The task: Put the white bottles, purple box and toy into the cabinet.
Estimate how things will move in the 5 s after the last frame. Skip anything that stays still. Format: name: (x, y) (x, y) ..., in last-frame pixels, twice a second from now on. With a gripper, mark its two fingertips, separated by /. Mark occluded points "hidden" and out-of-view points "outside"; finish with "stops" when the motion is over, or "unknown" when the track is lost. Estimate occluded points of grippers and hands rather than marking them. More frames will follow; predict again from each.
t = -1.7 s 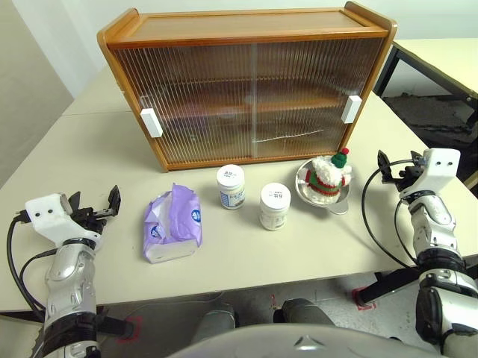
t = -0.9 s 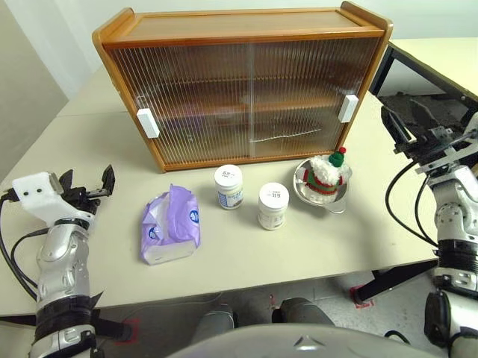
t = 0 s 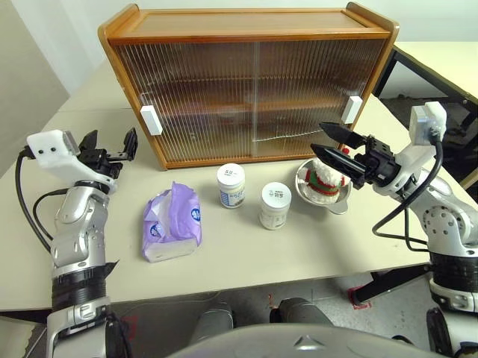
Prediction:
ribbed glass sliding door: (199, 104) (201, 104) (202, 104) (204, 104) (219, 103) (254, 102) (270, 102) (271, 102) (271, 102) (271, 102) (284, 101)
left gripper: (97, 130)/(134, 128) (118, 124)/(134, 123) (136, 121)/(139, 121) (145, 121)/(149, 122) (162, 119)/(165, 121) (196, 115)/(199, 116) (228, 108)/(232, 110) (225, 109)/(228, 111) (210, 112)/(214, 113) (212, 115)/(216, 116) (227, 113)/(230, 114)

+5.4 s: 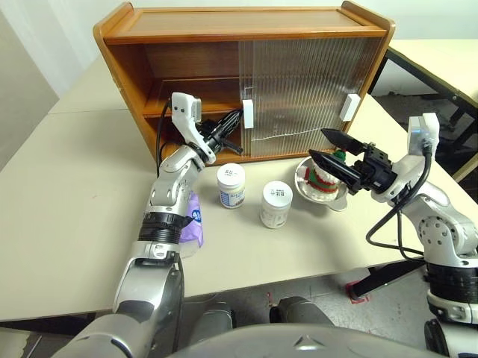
ribbed glass sliding door: (297, 101) (295, 101) (301, 101) (306, 101) (308, 101) (306, 100) (305, 100) stops
purple tissue pack: (173, 225) (172, 226) (176, 223) (178, 220) (178, 220) (178, 220) (179, 222) (181, 211) (183, 170) (188, 130) (193, 112)
left gripper: (240, 110)/(243, 111) (220, 106)/(225, 108) (170, 122)/(188, 129) (150, 164)/(179, 174) (145, 204)/(174, 218) (153, 214)/(178, 232) (159, 221)/(175, 234) (162, 215)/(167, 216) (162, 172)/(166, 174) (167, 133)/(172, 134) (174, 115)/(179, 117)
right gripper: (308, 150)/(320, 129) (308, 149)/(319, 128) (302, 148)/(312, 128) (298, 148)/(307, 127) (295, 148)/(303, 128) stops

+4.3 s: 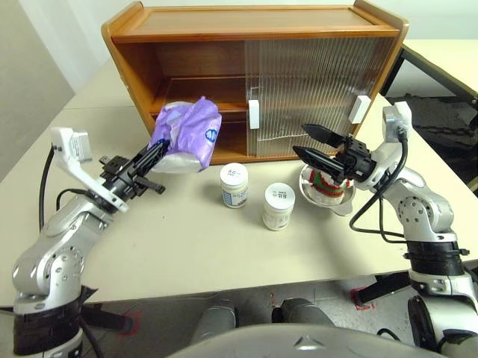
purple tissue pack: (186, 136) (191, 119) (196, 102) (199, 87) (202, 87) (204, 87) (205, 86) (204, 85) (201, 80) (200, 76) (198, 76)
left gripper: (164, 139)/(170, 141) (171, 122)/(176, 124) (178, 105)/(182, 107) (183, 89)/(187, 91) (164, 76)/(191, 76) (165, 73)/(197, 78) (195, 96)/(205, 99) (210, 103)/(213, 104) (204, 99)/(207, 100) (200, 95)/(204, 96) (204, 95)/(216, 100)

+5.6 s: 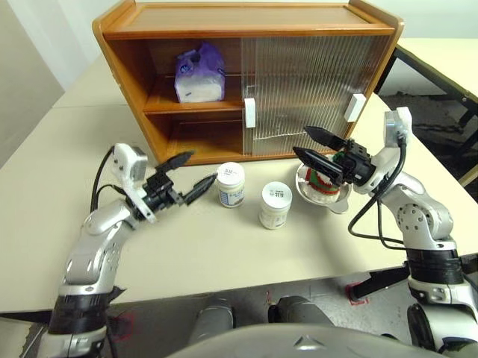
white bottle with blue label: (231, 185) (229, 185) (228, 185) (226, 184) (225, 184) (215, 167) (207, 146) (207, 140) (207, 134) (209, 132) (210, 131)
left gripper: (194, 151)/(217, 174) (199, 186)/(218, 210) (208, 177)/(228, 200) (215, 175)/(235, 197) (218, 175)/(238, 195) (210, 160)/(230, 176) (201, 141)/(222, 151) (200, 137)/(221, 143) (198, 132)/(219, 136) (198, 128)/(222, 131) (193, 124)/(223, 127)

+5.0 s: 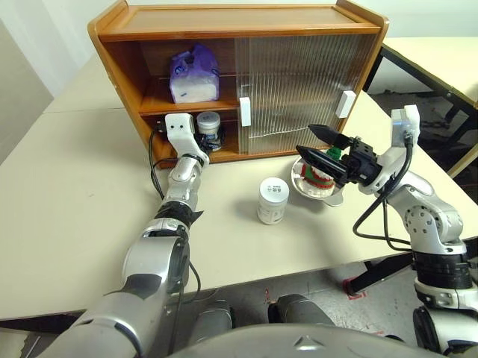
white bottle with blue label: (210, 131) (212, 131) (214, 131) (214, 131) (214, 131) (220, 130) (228, 129) (231, 129) stops
left gripper: (193, 124)/(223, 127) (192, 129)/(211, 131) (191, 134)/(199, 134) (192, 142)/(195, 141) (197, 139)/(200, 139) (205, 134)/(209, 134) (212, 129)/(216, 129) (207, 130)/(216, 132) (194, 149)/(218, 161) (233, 186)/(245, 215) (245, 191)/(255, 221)

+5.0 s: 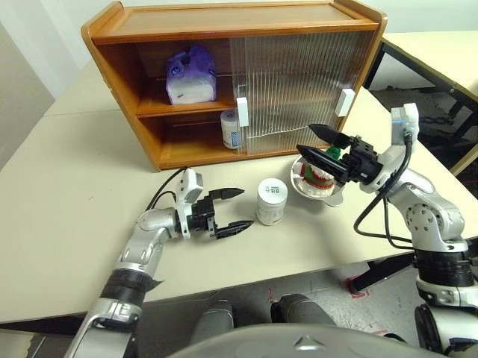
white bottle with pale label: (271, 201) (271, 201) (270, 201) (269, 201) (261, 191) (239, 171) (218, 156) (200, 142) (196, 138) (193, 133) (193, 131)
left gripper: (245, 191)/(255, 221) (258, 190)/(269, 221) (262, 190)/(272, 220) (264, 190)/(274, 220) (255, 186)/(267, 207) (233, 168)/(248, 185) (211, 155)/(229, 166) (192, 142)/(213, 148) (187, 139)/(208, 144) (185, 134)/(206, 138) (186, 132)/(207, 135)

